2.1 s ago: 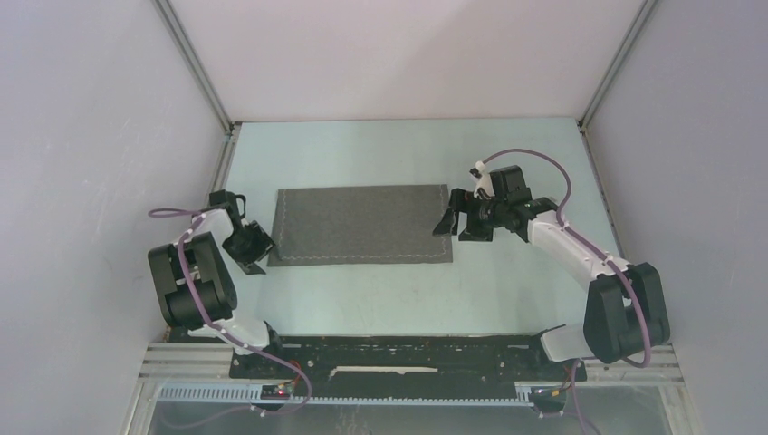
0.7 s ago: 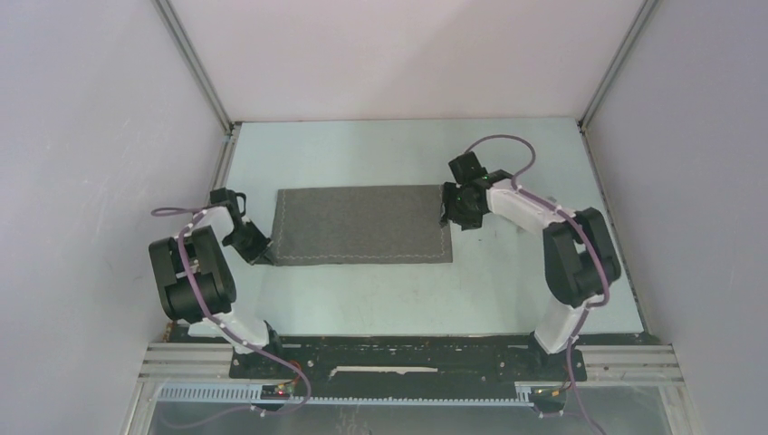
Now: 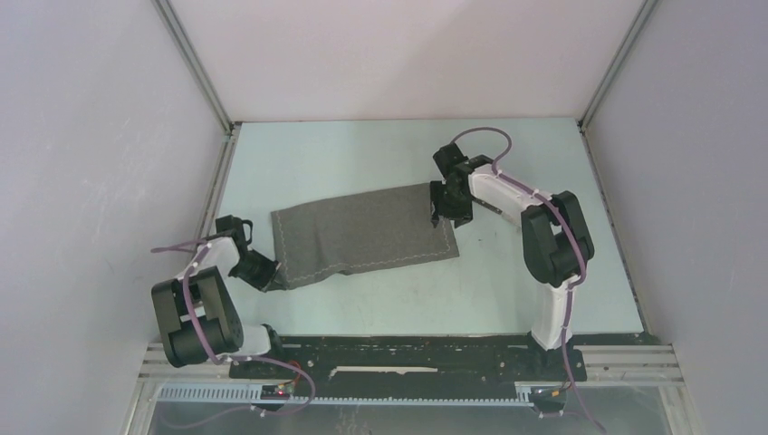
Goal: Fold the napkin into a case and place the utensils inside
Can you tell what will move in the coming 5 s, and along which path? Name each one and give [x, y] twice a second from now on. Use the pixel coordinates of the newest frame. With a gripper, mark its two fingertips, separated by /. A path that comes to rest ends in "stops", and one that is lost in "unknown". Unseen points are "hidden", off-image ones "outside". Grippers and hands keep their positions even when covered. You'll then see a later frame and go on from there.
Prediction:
grey cloth napkin: [364, 234] [362, 237] [362, 237] [362, 237] [372, 234] [389, 230] [373, 234] [356, 238] stops
robot's left gripper: [286, 286]/[286, 286] [274, 291]/[278, 284] [244, 268]/[260, 245] [238, 261]/[255, 239] [239, 261]/[257, 239] [243, 259]/[261, 238] stops
robot's right gripper: [437, 225]/[456, 225] [436, 220]/[452, 219] [435, 222]/[453, 220] [442, 222]/[442, 222] [446, 220]/[446, 220] [473, 210]/[473, 210] [417, 198]/[417, 198] [341, 236]/[341, 236] [323, 234]/[323, 234] [322, 240]/[322, 240] [310, 242]/[325, 239]

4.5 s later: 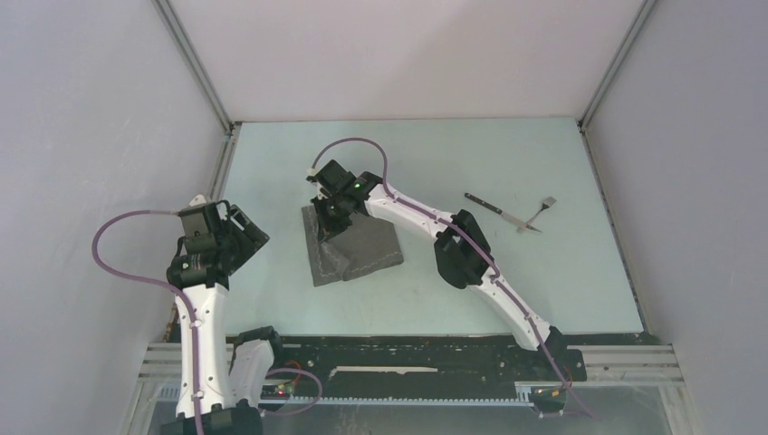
robot's left gripper: [244, 254]/[264, 235] [245, 254]/[266, 235] [315, 233]/[335, 225] [317, 224]/[329, 220] [308, 229]/[319, 226] [294, 215]/[308, 210] [305, 184]/[327, 177] [310, 194]/[328, 192] [308, 218]/[323, 216] [316, 264]/[334, 255] [298, 219]/[312, 212]
robot's right gripper: [321, 240]/[321, 240] [309, 241]/[325, 238] [374, 220]/[389, 222] [359, 245]/[371, 248] [336, 259]/[351, 264] [313, 261]/[327, 263] [341, 272]/[358, 272] [385, 275]/[398, 281] [389, 250]/[397, 256] [402, 198]/[413, 205] [406, 248]/[421, 254]

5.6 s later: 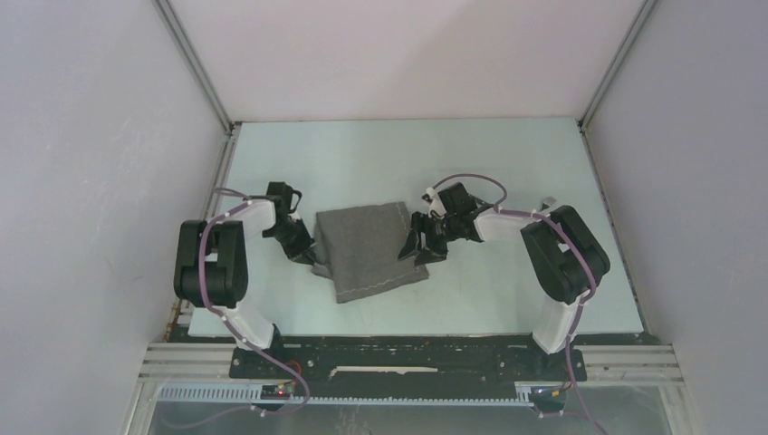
grey cloth napkin: [368, 250] [373, 255] [373, 255] [373, 255] [373, 255] [373, 255] [373, 255] [373, 254] [371, 251] [361, 242] [351, 233]
robot's left gripper: [319, 264]/[319, 263] [310, 279]/[323, 271] [352, 307]/[360, 302] [358, 310]/[363, 304] [358, 308]/[359, 306] [357, 309]/[360, 307] [356, 312]/[363, 305] [360, 314]/[365, 308] [357, 288]/[357, 288] [318, 205]/[318, 205] [298, 173]/[298, 173]
robot's right gripper: [400, 257]/[415, 262] [425, 260]/[442, 263] [431, 264]/[447, 266] [431, 263]/[447, 265] [431, 268]/[445, 273] [429, 267]/[441, 271] [436, 270]/[436, 270] [435, 270]/[435, 270] [428, 261]/[428, 261] [384, 185]/[384, 185] [375, 174]/[375, 174]

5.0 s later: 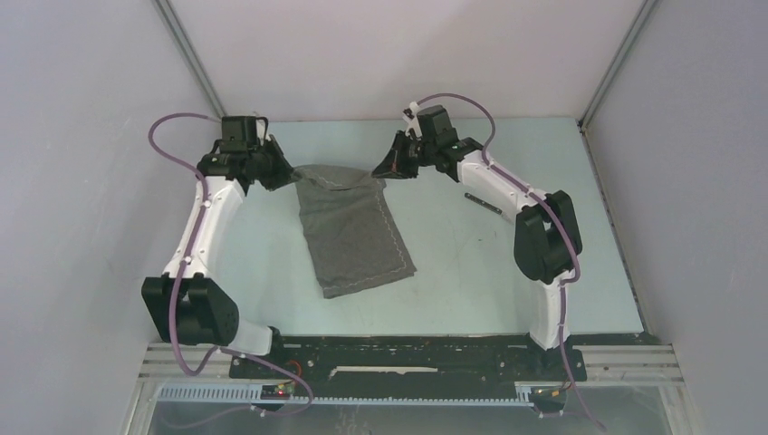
grey cloth napkin: [350, 232] [352, 239] [355, 246] stops
robot's left gripper: [299, 176]/[299, 176] [318, 257]/[318, 257] [330, 291]/[330, 291] [325, 296]/[325, 296] [324, 297]/[324, 297] [324, 298]/[324, 298] [323, 300]/[323, 300] [311, 291]/[322, 282] [330, 280]/[332, 278] [327, 275]/[336, 265] [322, 239]/[323, 236]
robot's right gripper: [374, 175]/[374, 175] [388, 227]/[388, 227] [396, 248]/[396, 248] [401, 261]/[401, 261] [404, 266]/[404, 266] [406, 271]/[406, 271] [406, 272]/[406, 272] [403, 269]/[417, 270] [374, 262]/[387, 266] [373, 263]/[387, 267] [314, 268]/[327, 270]

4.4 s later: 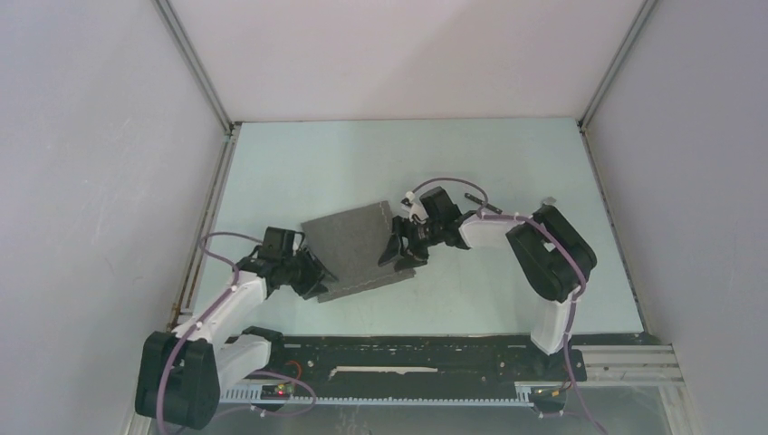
robot's left gripper: [327, 287]/[336, 278] [320, 236]/[322, 234] [312, 239]/[314, 236] [312, 241]/[314, 238] [312, 243]/[315, 239] [300, 215]/[309, 205] [330, 281]/[337, 273] [328, 281]/[336, 272] [316, 273]/[327, 263] [323, 298]/[334, 289] [324, 297]/[334, 288]
robot's right gripper: [378, 263]/[393, 268] [321, 266]/[333, 268] [299, 269]/[311, 270] [307, 290]/[318, 291] [313, 297]/[324, 297] [331, 250]/[346, 254] [351, 202]/[364, 212] [361, 189]/[374, 202] [401, 226]/[422, 231] [412, 265]/[419, 268] [409, 266]/[417, 269]

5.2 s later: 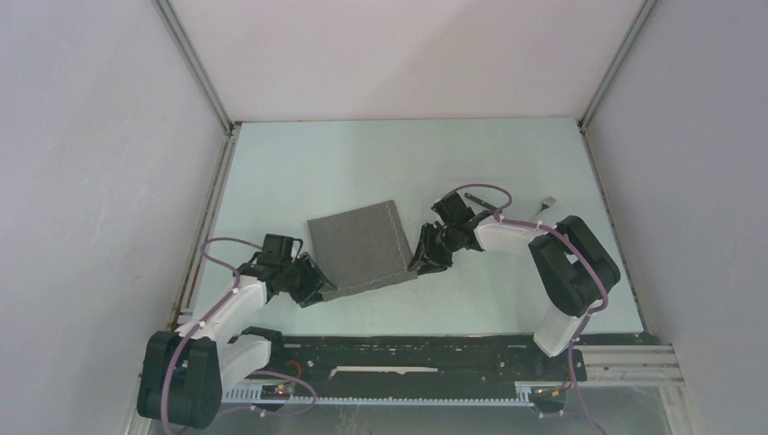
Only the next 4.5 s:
robot's left gripper: [324, 297]/[334, 287] [324, 297]/[334, 287] [324, 297]/[334, 287] [324, 297]/[334, 287] [324, 297]/[334, 287] [323, 297]/[334, 287] [323, 296]/[333, 287] [323, 294]/[327, 290] [322, 301]/[326, 297] [302, 281]/[311, 273]
robot's right gripper: [410, 269]/[418, 272] [408, 270]/[416, 273] [408, 269]/[415, 271] [407, 268]/[412, 270] [406, 269]/[411, 271] [410, 270]/[410, 270] [401, 264]/[401, 264] [366, 250]/[366, 250] [326, 238]/[326, 238] [321, 229]/[321, 229]

